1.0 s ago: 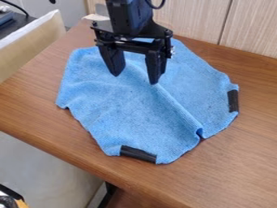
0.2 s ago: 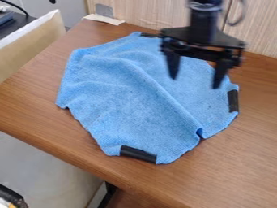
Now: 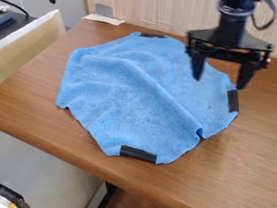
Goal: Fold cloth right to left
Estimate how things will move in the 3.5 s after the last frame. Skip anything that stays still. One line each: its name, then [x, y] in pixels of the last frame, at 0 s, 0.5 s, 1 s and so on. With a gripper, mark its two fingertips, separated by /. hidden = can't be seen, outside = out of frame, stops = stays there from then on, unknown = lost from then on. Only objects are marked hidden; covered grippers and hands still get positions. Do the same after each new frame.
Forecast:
blue cloth with black tape: [145, 96] [145, 96] [144, 97] [143, 97] [143, 98] [140, 98] [132, 99] [123, 99]
black robot gripper: [197, 80]/[239, 89] [222, 93]/[260, 100] [224, 98]/[255, 104] [220, 85]/[242, 89] [217, 71]/[228, 73] [204, 64]/[209, 64] [159, 80]/[163, 81] [114, 96]/[118, 97]

